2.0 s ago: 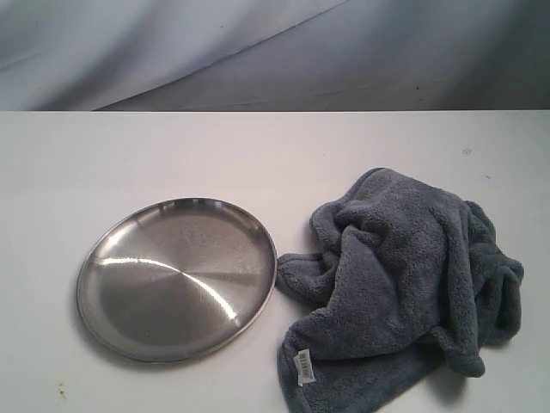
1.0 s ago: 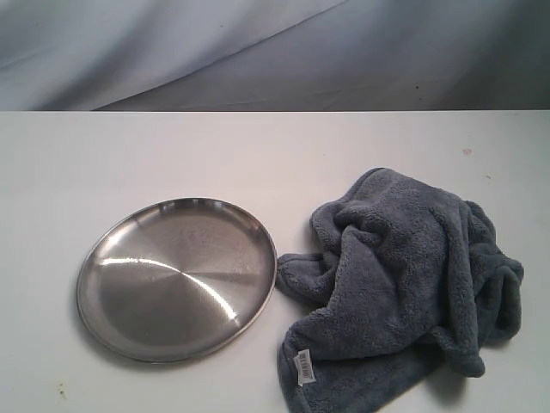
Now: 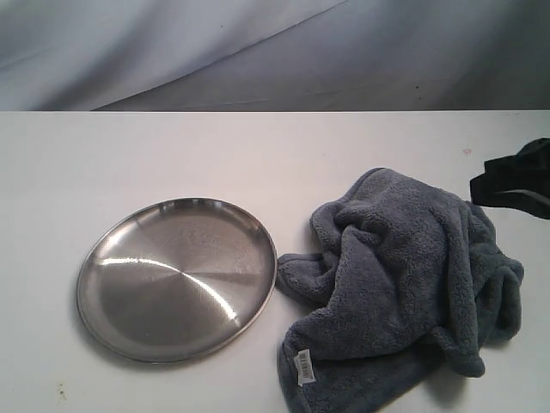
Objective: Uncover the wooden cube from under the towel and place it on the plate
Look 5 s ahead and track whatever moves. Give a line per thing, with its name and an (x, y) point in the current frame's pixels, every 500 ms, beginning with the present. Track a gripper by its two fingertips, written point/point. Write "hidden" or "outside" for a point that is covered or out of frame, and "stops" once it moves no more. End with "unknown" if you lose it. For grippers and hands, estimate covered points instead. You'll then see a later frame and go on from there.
robot's right gripper: (479, 190)/(479, 190) (405, 217)/(405, 217) (356, 175)/(356, 175) (322, 144)/(322, 144) (240, 173)/(240, 173) (187, 295)/(187, 295) (302, 367)/(302, 367) (439, 280)/(439, 280) (379, 147)/(379, 147) (240, 175)/(240, 175) (239, 269)/(239, 269)

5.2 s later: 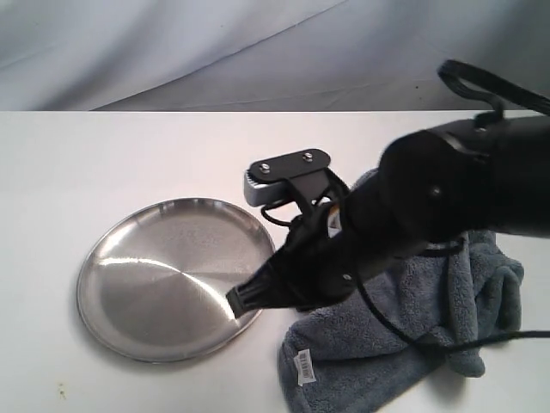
grey towel: (400, 288) (400, 288) (400, 288) (400, 288) (400, 288) (400, 288) (400, 288) (400, 289) (400, 290) (402, 287) (432, 236)
robot's right gripper: (274, 295)/(274, 295) (346, 341)/(346, 341) (435, 325)/(435, 325) (424, 278)/(424, 278) (439, 185)/(439, 185) (412, 232)/(427, 231) (367, 262)/(443, 258) (378, 271)/(438, 266) (403, 264)/(409, 264) (404, 234)/(411, 234) (454, 156)/(462, 155)

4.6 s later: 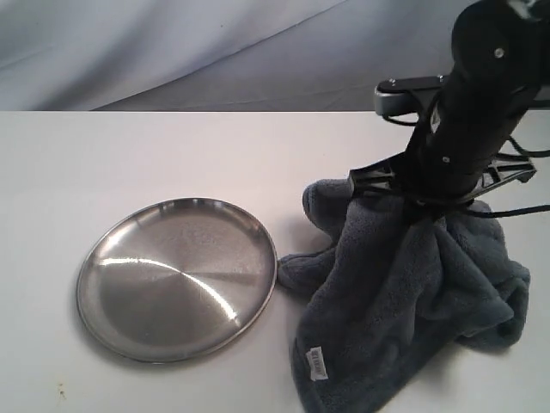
grey towel: (402, 286) (440, 224) (450, 184) (423, 130) (386, 89) (326, 112) (320, 166) (316, 176) (313, 182) stops
robot's right gripper: (408, 220)/(415, 219) (473, 137)/(481, 137) (495, 87)/(503, 87) outside outside (331, 43)/(337, 44) (315, 134)/(320, 134) (313, 162)/(318, 163) (294, 161)/(353, 162) (341, 165)/(411, 146) (370, 213)/(439, 198)

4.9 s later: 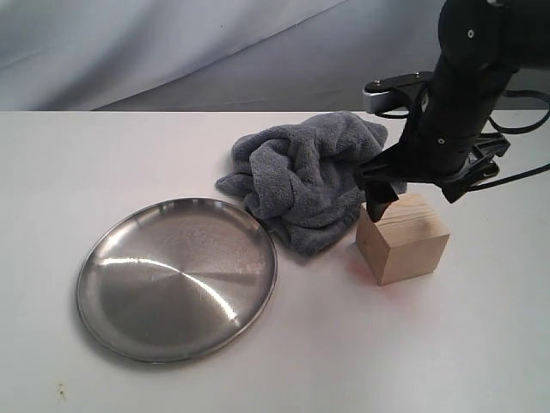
wooden cube: (402, 239) (402, 239) (402, 239) (402, 239) (402, 239) (401, 240) (408, 232) (417, 221) (410, 213) (333, 222) (238, 243)
robot's right gripper: (370, 214)/(440, 197) (363, 213)/(428, 198) (373, 211)/(438, 198) (364, 208)/(428, 197) (361, 228)/(423, 218) (359, 241)/(420, 231) (366, 246)/(420, 237) (377, 227)/(437, 218) (376, 206)/(442, 196) (276, 209)/(342, 195) (198, 244)/(265, 235)

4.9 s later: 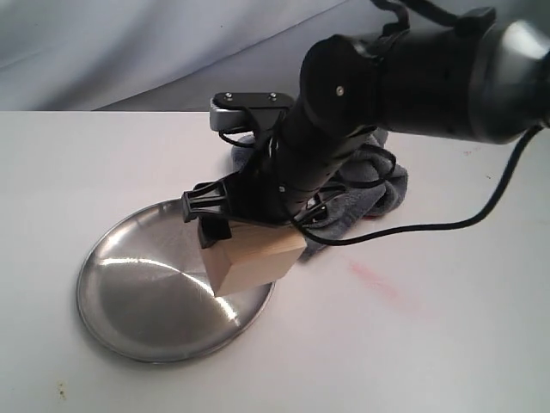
wooden cube: (250, 247) (197, 233) (187, 235) (197, 241) (206, 242) (201, 246) (192, 250) stops
robot's right gripper: (204, 238)/(272, 228) (142, 220)/(211, 214) (145, 234)/(210, 219) (157, 239)/(219, 223) (167, 240)/(228, 225) (158, 245)/(220, 232) (145, 247)/(223, 232) (131, 226)/(215, 211) (205, 231)/(242, 217) (284, 249)/(287, 248) (373, 233)/(374, 233)

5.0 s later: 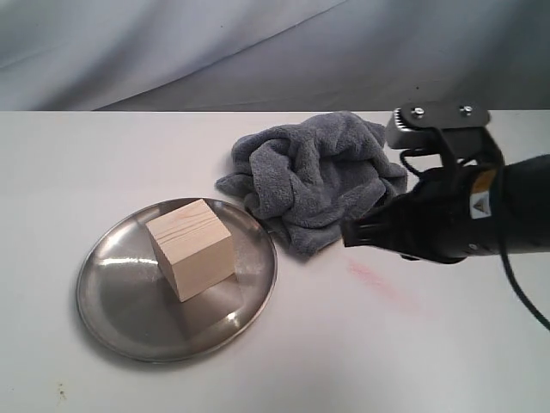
robot's right gripper: (373, 233)/(374, 233) (520, 233)/(520, 233) outside outside outside stops

